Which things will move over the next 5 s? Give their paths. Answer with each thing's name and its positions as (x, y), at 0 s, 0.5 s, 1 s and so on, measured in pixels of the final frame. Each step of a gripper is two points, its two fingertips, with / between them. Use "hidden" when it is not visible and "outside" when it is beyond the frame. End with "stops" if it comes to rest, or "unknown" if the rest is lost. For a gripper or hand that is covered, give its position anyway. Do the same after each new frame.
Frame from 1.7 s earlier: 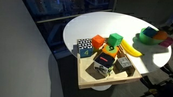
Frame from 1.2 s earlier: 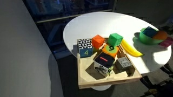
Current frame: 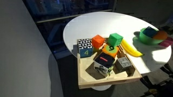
pink cube: (166, 42) (166, 42) (166, 42) (166, 42) (166, 42) (166, 42) (166, 42) (166, 42) (164, 42) (159, 42) (155, 41)
green bowl: (151, 37) (151, 37) (151, 37) (151, 37) (151, 37) (151, 37) (151, 37) (151, 37) (151, 37) (147, 36) (143, 36)
dark blue cube: (150, 32) (150, 32) (150, 32) (150, 32) (150, 32) (150, 32) (150, 32) (150, 32) (149, 32) (145, 31) (141, 30)
orange fruit: (160, 36) (160, 36) (160, 36) (160, 36) (160, 36) (160, 36) (160, 36) (160, 36) (159, 36) (155, 35) (150, 34)
gripper: outside/(172, 29) outside outside outside (172, 36)/outside (170, 38)/outside (168, 38)/(171, 43) (168, 39)/(170, 43) (165, 39)/(167, 42) (162, 39)/(163, 43) (158, 38)/(159, 42)

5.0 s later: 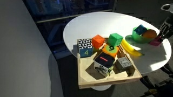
pink cube: (155, 41) (157, 38) (159, 34) (162, 29) (163, 25) (160, 23) (157, 21) (155, 22) (152, 24) (149, 26) (143, 27)
gripper: (158, 38)/(159, 42) (159, 36)/(160, 40) (164, 31)/(164, 35) (168, 26)/(167, 29) (168, 23)/(167, 27) (165, 22)/(163, 25) (162, 19)/(160, 22) (159, 20)/(156, 23) (157, 23)/(154, 26) (156, 24)/(153, 27) (158, 21)/(153, 27)

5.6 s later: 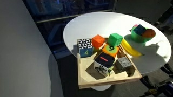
gripper: (160, 20)/(154, 26) (162, 21)/(156, 26) (165, 19)/(157, 23) (165, 18)/(156, 21) (162, 17)/(152, 20) (156, 17)/(146, 20) (150, 19)/(141, 21) (147, 20)/(138, 23) (145, 23)/(137, 26) (141, 24)/(135, 28) (137, 27)/(133, 29)

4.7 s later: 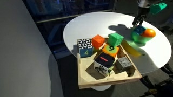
pink cube: (136, 29) (137, 26) (137, 24) (141, 19) (147, 17) (151, 19) (154, 22) (152, 23) (150, 24) (149, 24) (149, 25)
gripper: (140, 25)/(134, 29) (136, 27)/(133, 29) (137, 23)/(133, 25) (140, 17)/(136, 20) (146, 15)/(142, 17) (152, 16)/(148, 19) (153, 19)/(150, 23) (150, 21)/(147, 25) (149, 21)/(145, 25) (147, 21)/(144, 25) (147, 21)/(144, 26)

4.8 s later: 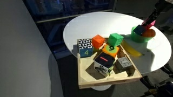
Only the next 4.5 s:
pink cube: (149, 25) (149, 25) (150, 26) (151, 26) (152, 28) (152, 27) stops
gripper: (147, 21)/(144, 26) (147, 21)/(144, 26) (148, 22)/(145, 26) (150, 21)/(146, 28) (152, 21)/(146, 29) (153, 18)/(147, 26) (161, 19)/(155, 25) outside/(169, 23) outside outside

